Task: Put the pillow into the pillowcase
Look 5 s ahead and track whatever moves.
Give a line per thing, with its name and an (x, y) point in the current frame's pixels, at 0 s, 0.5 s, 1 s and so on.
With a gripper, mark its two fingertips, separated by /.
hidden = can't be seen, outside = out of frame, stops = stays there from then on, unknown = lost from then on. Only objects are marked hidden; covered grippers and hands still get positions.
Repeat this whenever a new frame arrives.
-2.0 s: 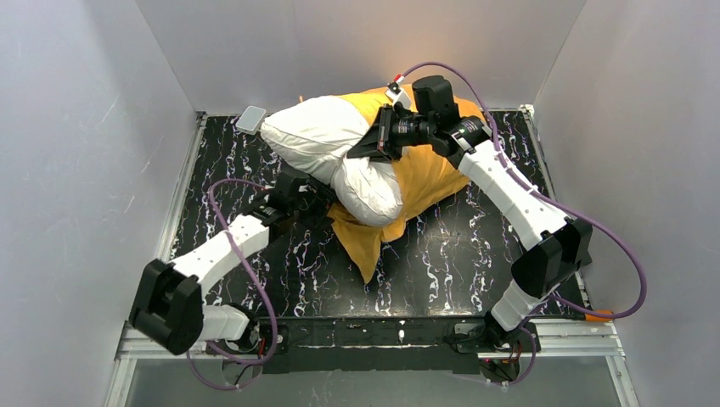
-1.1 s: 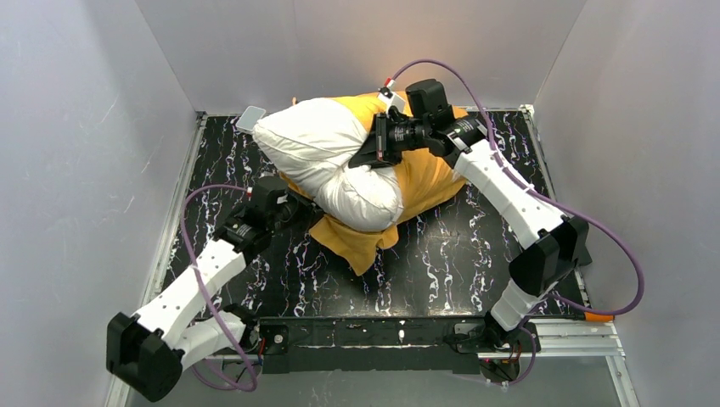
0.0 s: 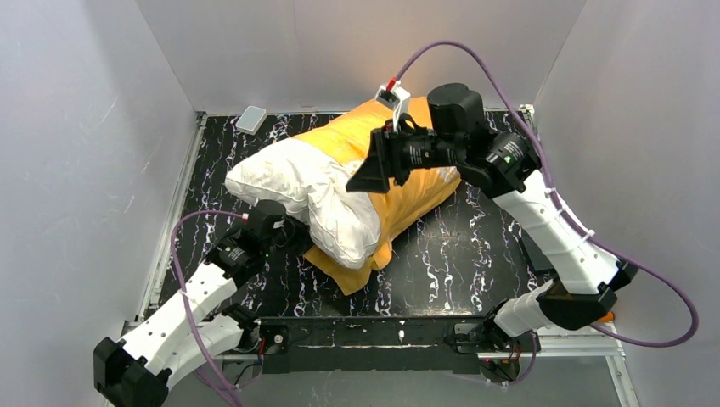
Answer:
white pillow: (343, 180) (354, 164) (357, 164) (359, 163) (358, 163) (346, 164) (347, 166) (354, 167) (358, 168) (358, 163) (356, 158)
orange pillowcase: (379, 182) (396, 167) (396, 166) (396, 166) (394, 167) (385, 173) (387, 175) (391, 173) (392, 173) (391, 171) (390, 168)
left gripper: (306, 229)/(303, 236) (318, 220)/(315, 227) (324, 218)/(320, 225) (329, 216)/(325, 222) (332, 214)/(328, 219) (328, 211)/(325, 215) (326, 215)/(323, 220) (331, 219)/(328, 224) (334, 221)/(330, 225) (333, 215)/(329, 218) (333, 206)/(330, 210)
right gripper: (345, 187)/(351, 191) (340, 257)/(347, 257) (343, 245)/(351, 246) (347, 232)/(355, 234) (348, 218)/(359, 220) (342, 205)/(360, 204) (354, 215)/(365, 214) (343, 212)/(355, 210) (348, 224)/(360, 223) (349, 227)/(360, 227) (341, 213)/(354, 213)

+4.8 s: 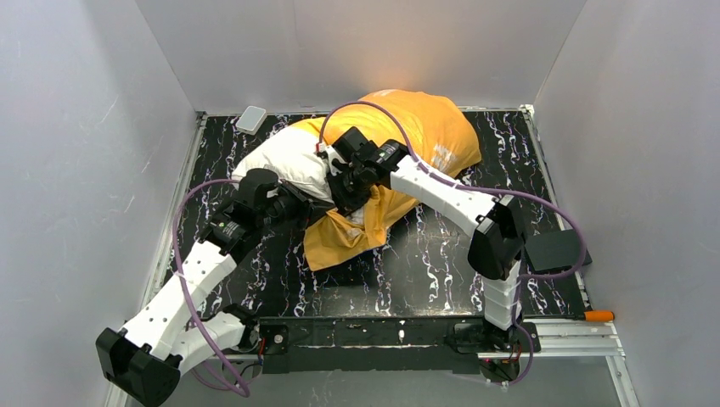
white pillow: (358, 157) (353, 159) (343, 158) (338, 165) (335, 170) (348, 171) (362, 172) (375, 173) (355, 168) (346, 172) (351, 176)
orange pillowcase: (391, 166) (388, 170) (384, 173) (376, 185) (374, 189) (375, 189) (377, 189) (379, 189) (383, 184) (379, 190) (381, 193)
left gripper: (334, 206)/(331, 210) (331, 205)/(328, 210) (326, 204)/(323, 208) (319, 214)/(315, 219) (316, 219)/(313, 224) (317, 216)/(313, 221) (318, 213)/(314, 218) (318, 210)/(315, 215) (324, 205)/(321, 209) (320, 206)/(317, 211) (318, 212)/(315, 216)
right gripper: (341, 215)/(352, 214) (341, 210)/(358, 212) (339, 205)/(361, 208) (340, 207)/(360, 206) (310, 185)/(318, 189) (314, 194)/(324, 200) (319, 205)/(333, 212) (324, 215)/(342, 223) (333, 209)/(349, 208) (314, 175)/(324, 176) (273, 168)/(282, 171)

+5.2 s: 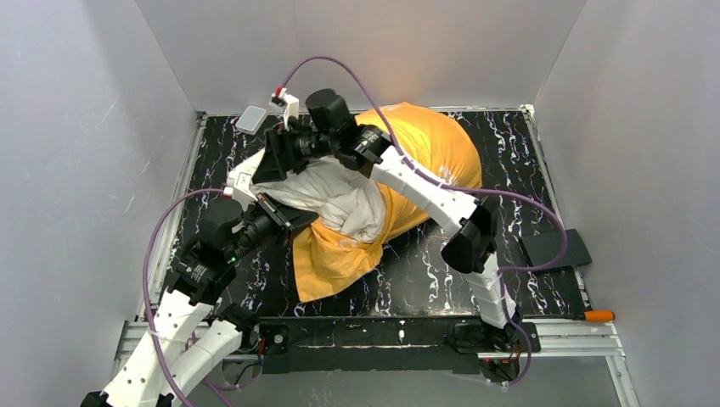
white pillow: (358, 175) (376, 199) (394, 222) (435, 226) (448, 223) (446, 224) (447, 224) (448, 223) (448, 220) (451, 220) (457, 218)
orange pillowcase: (385, 191) (390, 212) (395, 231) (433, 237) (443, 242) (444, 243) (444, 243) (445, 242) (449, 238) stops
left gripper: (318, 215)/(315, 219) (298, 228)/(295, 232) (281, 234)/(278, 238) (280, 206)/(270, 221) (314, 237)/(296, 252) (341, 260)/(329, 273) (349, 254)/(338, 267) (344, 244)/(332, 262) (348, 255)/(339, 269) (361, 260)/(357, 268) (366, 263)/(362, 271)
right gripper: (252, 180)/(263, 182) (291, 201)/(302, 205) (323, 214)/(333, 222) (340, 232)/(349, 240) (345, 240)/(353, 248) (347, 237)/(354, 245) (337, 246)/(351, 257) (362, 245)/(370, 251) (363, 237)/(369, 241) stops

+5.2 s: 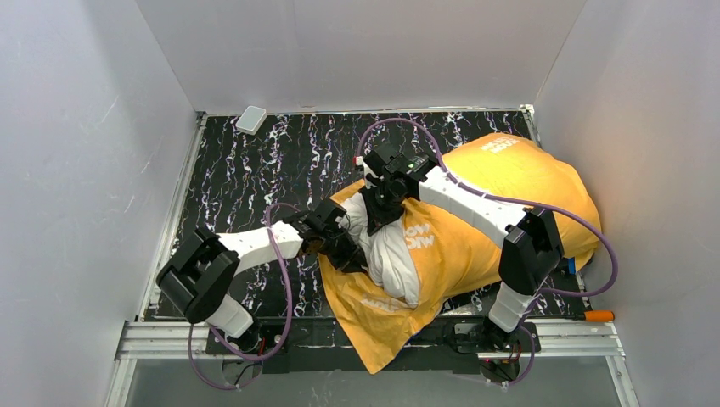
orange pillowcase: (453, 235) (453, 235) (450, 234) (448, 228) (448, 223) (448, 226) (448, 227) (449, 226) (450, 224) (449, 218) (441, 217)
left gripper: (368, 265)/(364, 272) (363, 252)/(359, 256) (355, 239)/(352, 243) (360, 213)/(357, 218) (369, 193)/(366, 197) (369, 200)/(365, 204) (364, 205)/(361, 209) (356, 207)/(353, 212) (354, 202)/(351, 207) (364, 178)/(361, 183) (330, 181)/(328, 186)
right gripper: (368, 234)/(374, 235) (370, 232)/(376, 233) (370, 231)/(376, 232) (369, 211)/(378, 213) (352, 176)/(366, 179) (334, 174)/(349, 177) (344, 191)/(355, 192) (361, 204)/(370, 203) (374, 212)/(383, 211) (370, 203)/(379, 206) (353, 202)/(362, 205)

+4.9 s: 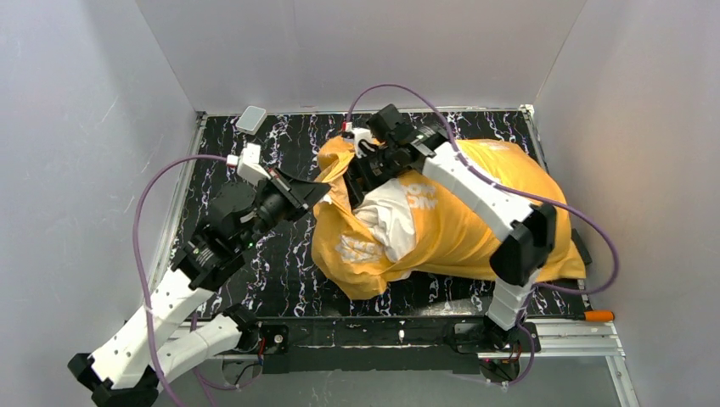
white pillow: (448, 211) (451, 217) (453, 221) (456, 221) (458, 221) (459, 221) (459, 221) (459, 221) (457, 217) (455, 220) (454, 224)
orange pillowcase: (441, 216) (442, 220) (444, 223) (447, 224) (450, 225) (452, 226) (452, 226) (453, 225) (450, 218) (445, 221) (446, 225)
left gripper: (331, 186)/(328, 190) (328, 162)/(324, 167) (335, 152)/(331, 158) (357, 164)/(353, 173) (369, 170)/(365, 179) (337, 150)/(334, 155) (356, 165)/(351, 171) (373, 209)/(368, 216) (359, 209)/(355, 214) (351, 199)/(348, 203) (354, 197)/(350, 202)
right gripper: (349, 203)/(358, 207) (373, 195)/(382, 196) (388, 191)/(397, 191) (387, 195)/(396, 194) (385, 199)/(395, 198) (384, 206)/(395, 205) (384, 205)/(395, 204) (384, 203)/(395, 202) (369, 205)/(385, 204) (362, 206)/(381, 207) (360, 215)/(378, 214)

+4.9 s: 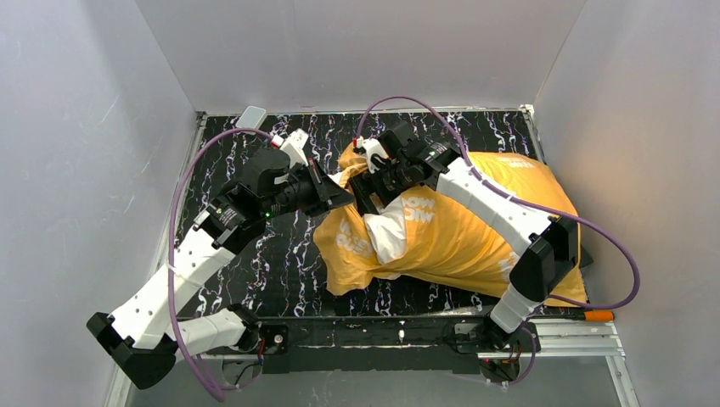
white pillow: (454, 223) (453, 233) (442, 228) (425, 227) stops
orange pillowcase: (446, 224) (447, 234) (435, 229) (419, 229) stops
flat black pad: (561, 251) (561, 255) hidden hidden (561, 268) hidden hidden hidden (561, 270) (561, 270) hidden
left gripper: (354, 197)/(351, 201) (349, 199)/(345, 203) (332, 193)/(329, 197) (324, 188)/(321, 192) (333, 190)/(330, 194) (337, 186)/(334, 191) (339, 182)/(337, 186) (344, 180)/(341, 184) (350, 177)/(347, 182) (350, 173)/(347, 178) (343, 180)/(340, 184)
right gripper: (360, 214)/(378, 212) (357, 224)/(376, 223) (356, 211)/(381, 215) (353, 203)/(387, 209) (341, 218)/(362, 215) (347, 211)/(366, 210) (358, 197)/(379, 201) (360, 190)/(379, 195) (348, 196)/(361, 198) stops

